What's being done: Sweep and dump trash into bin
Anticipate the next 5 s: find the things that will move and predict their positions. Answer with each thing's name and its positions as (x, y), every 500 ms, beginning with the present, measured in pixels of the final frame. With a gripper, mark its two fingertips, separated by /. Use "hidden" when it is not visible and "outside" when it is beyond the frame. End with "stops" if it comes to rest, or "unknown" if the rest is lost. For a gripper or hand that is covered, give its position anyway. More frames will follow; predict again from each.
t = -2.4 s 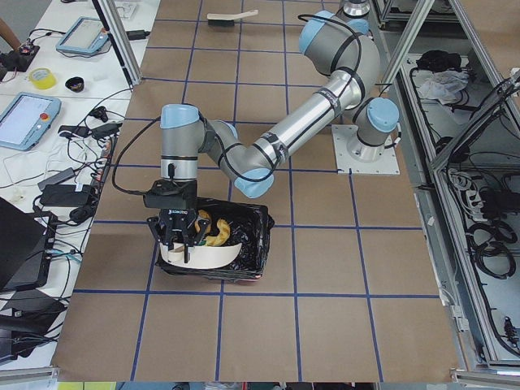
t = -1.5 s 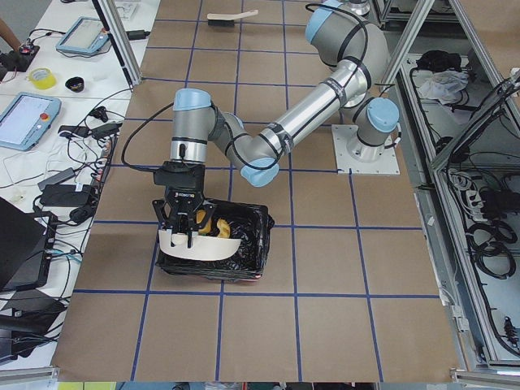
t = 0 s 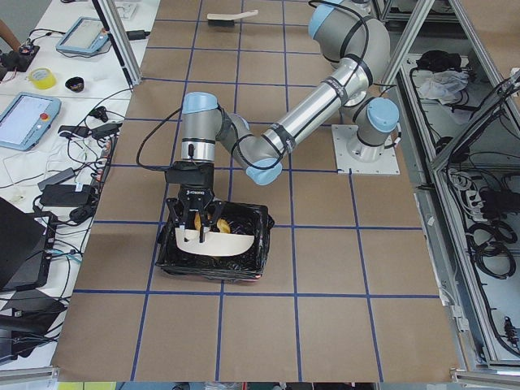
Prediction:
beige dustpan: (214, 243) (211, 230) (208, 218) (207, 194) (208, 168) (209, 151) (210, 135) (207, 133) stops
robot's left gripper: (201, 244)/(188, 243) (195, 237)/(182, 236) (185, 225)/(171, 223) (180, 208)/(167, 205) (184, 176)/(173, 174) (189, 160)/(180, 159) (198, 160)/(189, 159) stops

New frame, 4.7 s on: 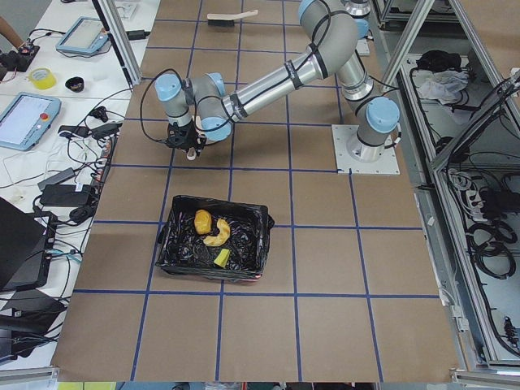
robot's left gripper: (198, 155)/(190, 155) (201, 156)/(193, 155) (202, 156)/(194, 155) (202, 157)/(194, 156) (204, 156)/(191, 155) (202, 153)/(186, 152) (196, 147)/(172, 144) (188, 140)/(164, 133) (184, 119)/(166, 104) (190, 92)/(181, 76) (217, 77)/(214, 62)

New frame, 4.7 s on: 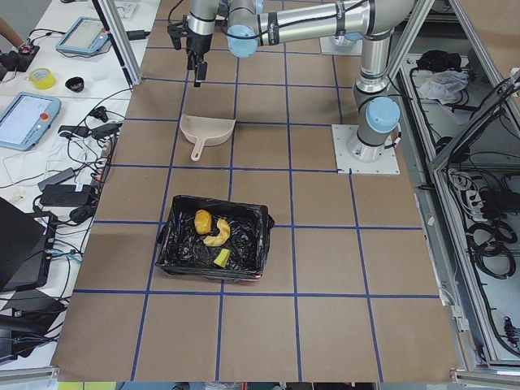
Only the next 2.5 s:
robot's left gripper: (201, 85)/(196, 69) (225, 70)/(224, 57) (242, 59)/(242, 44) (249, 58)/(250, 43) stops

